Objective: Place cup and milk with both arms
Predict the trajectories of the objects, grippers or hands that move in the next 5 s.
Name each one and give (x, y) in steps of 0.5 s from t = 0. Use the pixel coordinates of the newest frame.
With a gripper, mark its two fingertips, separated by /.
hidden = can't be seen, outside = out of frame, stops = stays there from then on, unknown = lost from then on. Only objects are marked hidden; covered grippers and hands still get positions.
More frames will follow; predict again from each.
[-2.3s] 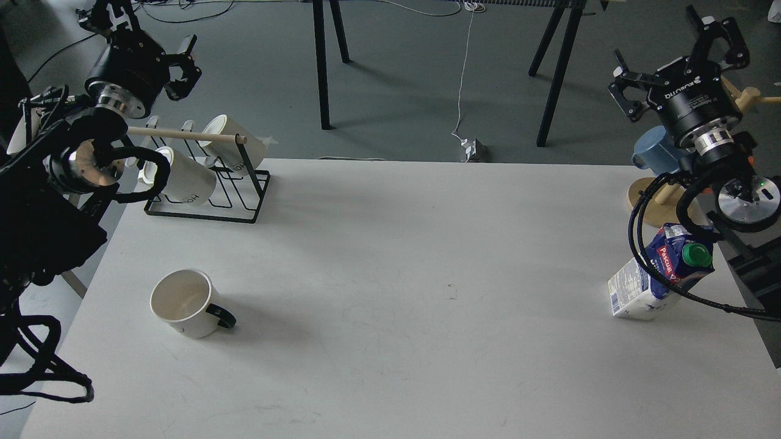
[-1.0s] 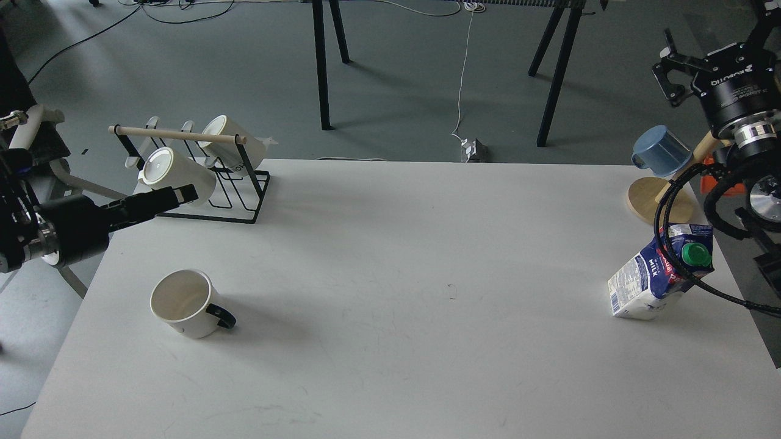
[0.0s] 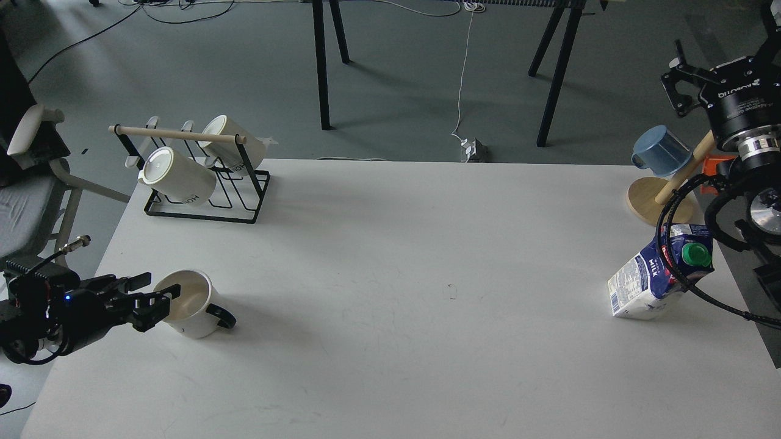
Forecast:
white mug with black handle: (189, 304) (187, 307) (215, 293) (329, 254) (388, 290) (448, 326) stops
robot's left gripper: (170, 293)/(147, 285) (160, 297)/(150, 294) (175, 284)/(173, 283) (310, 228)/(309, 228) (413, 262)/(411, 260) (450, 315)/(445, 308) (447, 288)/(425, 263) (419, 98)/(387, 114) outside/(282, 32) outside/(194, 17) outside/(191, 22)
robot's right gripper: (754, 12)/(676, 42) (752, 16)/(675, 46) (754, 16)/(677, 46) (764, 2)/(683, 33) outside/(700, 26) outside/(712, 22) outside/(709, 28) outside/(757, 22) outside/(780, 129) outside (741, 329)/(675, 338)

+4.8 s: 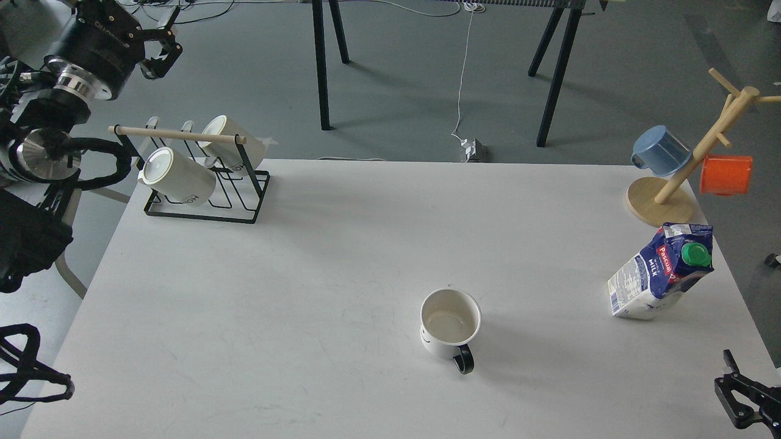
blue and white milk carton: (659, 272) (659, 272) (659, 272) (660, 271) (661, 271) (661, 269) (663, 269) (656, 266) (607, 254) (543, 267) (500, 277)
robot's left gripper: outside/(188, 19) outside/(181, 19) outside/(178, 20) outside/(165, 16) outside/(160, 17) outside/(158, 16) outside/(156, 17) outside/(155, 17) outside/(144, 13) outside/(136, 11) outside/(136, 7)
robot's right gripper: outside/(730, 349) (698, 302)/(637, 313) (708, 292)/(646, 300) (699, 270)/(636, 277) (708, 275)/(645, 282) (722, 275)/(657, 280) (705, 262)/(650, 265) (687, 256)/(663, 258) (634, 241)/(611, 243) (541, 255)/(519, 260) (526, 271)/(482, 284)

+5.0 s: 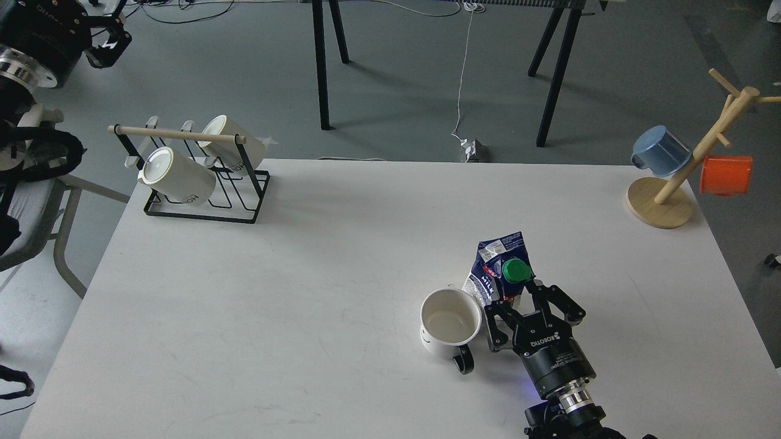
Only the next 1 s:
robot's right gripper: (529, 272)/(481, 287) (534, 276)/(483, 291) (556, 309)/(504, 327)

